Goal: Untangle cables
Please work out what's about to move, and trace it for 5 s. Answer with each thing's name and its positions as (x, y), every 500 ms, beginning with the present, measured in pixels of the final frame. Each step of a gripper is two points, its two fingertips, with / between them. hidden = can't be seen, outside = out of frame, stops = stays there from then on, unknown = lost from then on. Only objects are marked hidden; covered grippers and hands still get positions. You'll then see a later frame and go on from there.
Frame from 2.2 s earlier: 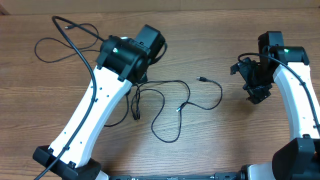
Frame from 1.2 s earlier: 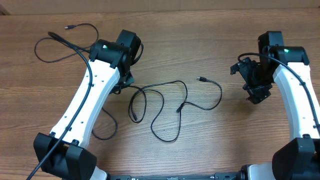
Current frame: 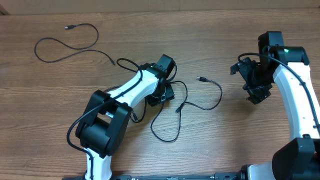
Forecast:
black cable with black plugs: (175, 107) (176, 107) (178, 104) (182, 106) (181, 109) (180, 109) (180, 109) (180, 109) (179, 109) stops
robot's left gripper: (158, 102)/(169, 98) (163, 105)/(163, 105) (168, 87)/(169, 87) (182, 100)/(194, 103) (150, 92)/(174, 93) (139, 92)/(165, 92) (111, 107)/(142, 104) (114, 119)/(140, 112) (124, 120)/(143, 113) (134, 120)/(134, 120) (138, 88)/(138, 88)

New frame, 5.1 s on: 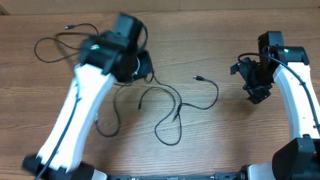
black cable with silver plugs: (136, 100) (167, 31) (147, 42) (95, 53) (53, 76) (40, 90) (38, 86) stops
robot's left gripper: (146, 70)/(146, 70) outside outside outside outside (3, 68)/(3, 67) outside (22, 93)/(30, 76) (26, 103)/(40, 85) (17, 110)/(30, 92) (11, 113)/(24, 93)

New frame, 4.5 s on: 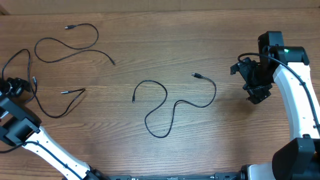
black cable with silver plugs: (38, 86) (38, 86) (40, 87) (41, 91) (42, 95) stops
robot's left gripper: (17, 110)/(30, 92) (11, 113)/(24, 93) (22, 106)/(23, 103) (40, 104)/(40, 104) (39, 109)/(39, 109) (42, 112)/(38, 89) (65, 84)/(64, 66) (76, 78)/(92, 66) (74, 84)/(99, 78) (81, 96)/(98, 92) (73, 98)/(80, 95)

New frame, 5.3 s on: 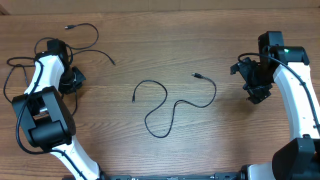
black cable with silver plugs: (40, 94) (40, 94) (41, 94) (42, 95) (43, 94) (47, 91) stops
robot's left gripper: (75, 90)/(77, 89) (68, 84)/(73, 73) (31, 101)/(40, 77) (36, 126)/(45, 107) (47, 115)/(49, 111) (55, 116)/(56, 104) (45, 108)/(42, 86) (78, 83)/(87, 66) (137, 91)/(157, 90) (162, 109)/(184, 114) (161, 126)/(178, 132)

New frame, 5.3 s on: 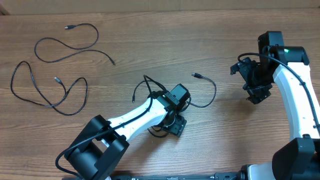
black cable with black plugs: (173, 105) (173, 105) (173, 105) (173, 105) (157, 105) (137, 108) (121, 114) (106, 119) (80, 127) (52, 135) (23, 143)
robot's left gripper: (164, 125)/(179, 131) (166, 127)/(174, 130) (171, 127)/(171, 127) (178, 130)/(178, 130) (175, 108)/(175, 108) (141, 98)/(141, 98) (132, 98)/(132, 98) (92, 92)/(92, 91) (30, 116)/(30, 116) outside outside

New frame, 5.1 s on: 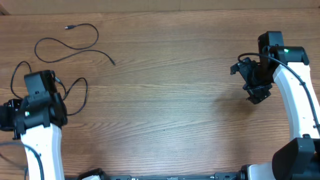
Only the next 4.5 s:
black cable with black plugs: (18, 145) (20, 143) (34, 140) (35, 138) (36, 145) stops
robot's left gripper: outside (10, 147)/(9, 146) (17, 118)/(17, 118) (9, 106)/(9, 106) (21, 125)/(21, 124) (26, 131)/(22, 114) (13, 136)/(13, 108) (41, 159)/(35, 135) (48, 160)/(44, 138) (41, 165)/(36, 155)

